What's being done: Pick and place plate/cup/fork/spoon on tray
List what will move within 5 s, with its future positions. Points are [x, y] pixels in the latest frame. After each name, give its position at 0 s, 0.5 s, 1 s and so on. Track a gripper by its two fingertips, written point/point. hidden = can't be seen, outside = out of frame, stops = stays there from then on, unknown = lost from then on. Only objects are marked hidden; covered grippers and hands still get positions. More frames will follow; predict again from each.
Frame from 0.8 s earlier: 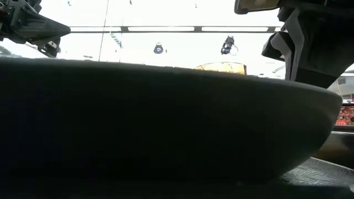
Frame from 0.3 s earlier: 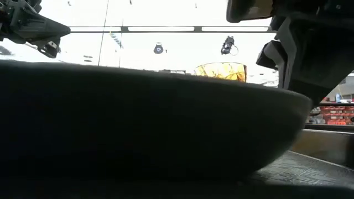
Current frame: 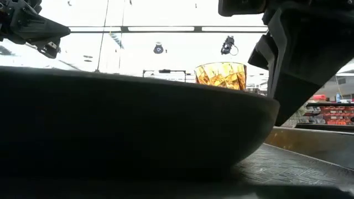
left gripper: [70, 29]/[70, 32] [70, 30]/[70, 32] [67, 28]/[67, 30] [69, 26]/[68, 28] [70, 24]/[70, 26] [82, 29]/[81, 32] [93, 42]/[93, 44] [97, 54]/[96, 56] [96, 57]/[96, 60] stops
right gripper: [277, 126]/[273, 125] [295, 111]/[291, 109] [251, 37]/[247, 34] [249, 39]/[246, 36] [247, 40]/[246, 38] [256, 46]/[256, 44] [260, 52]/[260, 50] [261, 60]/[261, 57] [263, 64]/[263, 61] stops

